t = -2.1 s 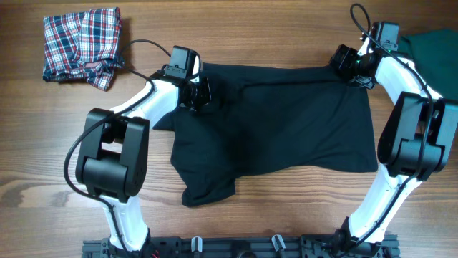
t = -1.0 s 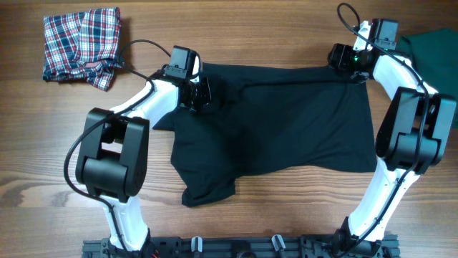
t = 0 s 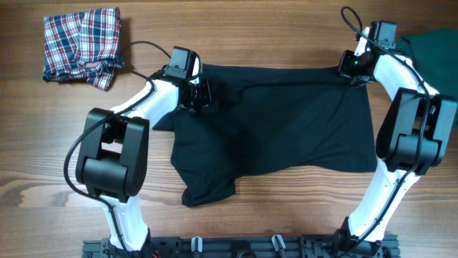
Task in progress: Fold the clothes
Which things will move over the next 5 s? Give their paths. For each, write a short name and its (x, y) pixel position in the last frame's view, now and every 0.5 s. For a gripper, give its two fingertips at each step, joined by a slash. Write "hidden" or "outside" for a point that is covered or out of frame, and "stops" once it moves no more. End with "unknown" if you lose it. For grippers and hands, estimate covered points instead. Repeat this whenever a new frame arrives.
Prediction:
robot's left gripper: (207, 98)/(208, 98) (207, 99)/(207, 99) (206, 99)/(206, 99) (202, 95)/(202, 95) (192, 102)/(192, 102) (185, 104)/(199, 102) (205, 83)/(221, 84) (193, 91)/(209, 91) (182, 91)/(199, 90) (200, 82)/(214, 84) (196, 110)/(203, 110)
robot's right gripper: (345, 69)/(345, 69) (348, 71)/(348, 71) (352, 71)/(352, 71) (354, 74)/(354, 74) (355, 83)/(355, 83) (355, 82)/(361, 85) (301, 63)/(323, 66) (312, 82)/(335, 86) (335, 96)/(364, 106) (339, 95)/(370, 106) (335, 92)/(365, 104)

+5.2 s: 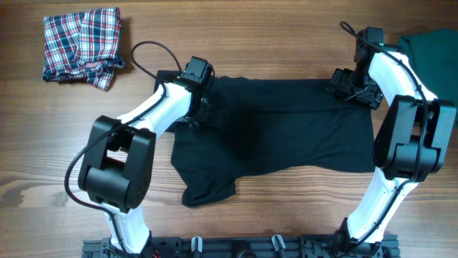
robot's left gripper: (191, 119)/(200, 119) (172, 112)/(195, 112) (163, 144)/(195, 138) (180, 197)/(210, 187) (180, 209)/(208, 198) (198, 191)/(209, 186) (202, 189)/(202, 189) (201, 190)/(201, 190) (201, 190)/(201, 190) (201, 189)/(202, 189) (203, 175)/(203, 175)
robot's right gripper: (334, 92)/(365, 104) (338, 94)/(368, 106) (369, 80)/(404, 102) (362, 114)/(391, 141) (356, 126)/(383, 153) (353, 125)/(378, 153) (351, 154)/(371, 183) (347, 152)/(366, 180) (345, 147)/(364, 175) (348, 156)/(353, 165) (351, 165)/(351, 165)

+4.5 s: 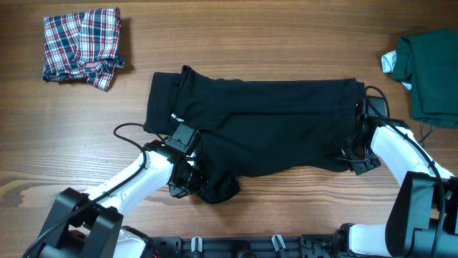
black t-shirt: (258, 127) (257, 127) (256, 123) (254, 114) (253, 109) stops
robot's left gripper: (202, 189)/(202, 189) (204, 173)/(204, 173) (201, 148)/(201, 148) (181, 124)/(182, 124) (185, 109)/(185, 109) (188, 99)/(191, 99) (177, 97)/(206, 91) (167, 89)/(200, 88) (200, 111)/(200, 111) (210, 118)/(210, 118) (208, 117)/(209, 117)
robot's right gripper: (349, 159)/(352, 164) (351, 166)/(351, 166) (352, 149)/(352, 149) (352, 124)/(353, 126) (346, 105)/(348, 108) (346, 103)/(350, 107) (337, 90)/(359, 112) (337, 73)/(370, 84) (317, 108)/(318, 108) (337, 114)/(339, 115) (357, 117)/(389, 131)

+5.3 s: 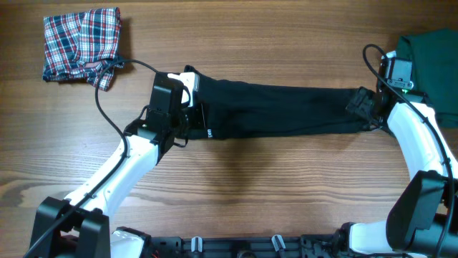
robot's left gripper: (204, 106)/(208, 106) (203, 113)/(206, 113) (202, 114)/(206, 114) (202, 114)/(206, 114) (202, 114)/(206, 114) (202, 115)/(206, 115) (202, 115)/(205, 115) (201, 115)/(207, 115) stops
robot's right gripper: (359, 106)/(391, 123) (347, 120)/(354, 125) (348, 130)/(349, 130) (351, 143)/(351, 143) (354, 119)/(354, 119) (347, 122)/(347, 122) (350, 130)/(350, 130) (346, 124)/(368, 147) (354, 105)/(384, 118) (358, 108)/(382, 120) (356, 107)/(377, 120)

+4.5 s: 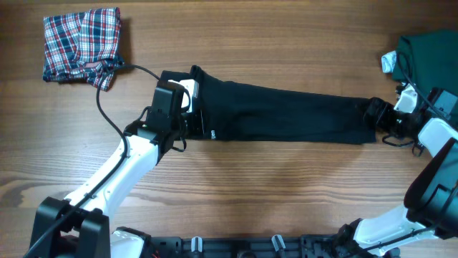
black t-shirt: (260, 113) (260, 113) (259, 113) (256, 113) (247, 112) (234, 110) (227, 109) stops
robot's left gripper: (199, 116)/(209, 116) (199, 116)/(209, 116) (199, 116)/(209, 116) (199, 116)/(209, 116) (199, 116)/(209, 116) (199, 116)/(209, 116) (199, 116)/(209, 116) (199, 117)/(208, 117) (199, 117)/(208, 117) (195, 111)/(210, 111) (168, 106)/(185, 103)
robot's right gripper: (358, 107)/(381, 119) (355, 108)/(376, 121) (342, 113)/(362, 123) (344, 124)/(345, 124) (326, 115)/(327, 116) (295, 98)/(296, 98) (264, 108)/(271, 109) (251, 102)/(279, 108) (266, 130)/(294, 138) (284, 131)/(314, 144) (282, 127)/(312, 141)

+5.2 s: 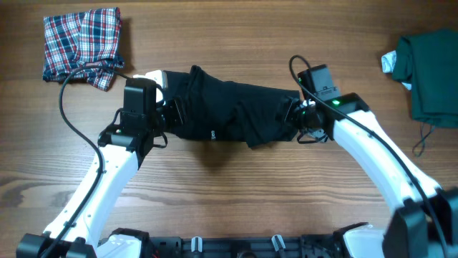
black t-shirt: (226, 110) (226, 110) (226, 110) (226, 110) (227, 110) (228, 110) (240, 110) (251, 112) (262, 114) stops
robot's left gripper: (168, 106)/(186, 103) (142, 107)/(163, 98) (150, 99)/(170, 89) (165, 105)/(184, 98) (173, 108)/(188, 102) (180, 109)/(180, 109) (195, 94)/(195, 94) (239, 96)/(239, 96) (266, 105)/(267, 105) (273, 99)/(284, 104) (166, 62)/(186, 60)
robot's right gripper: (277, 113)/(308, 127) (268, 97)/(297, 107) (282, 99)/(310, 107) (282, 101)/(311, 109) (282, 102)/(311, 110) (282, 102)/(311, 110) (282, 105)/(311, 112) (294, 107)/(325, 117) (307, 106)/(337, 120) (308, 106)/(339, 119) (291, 90)/(307, 95)

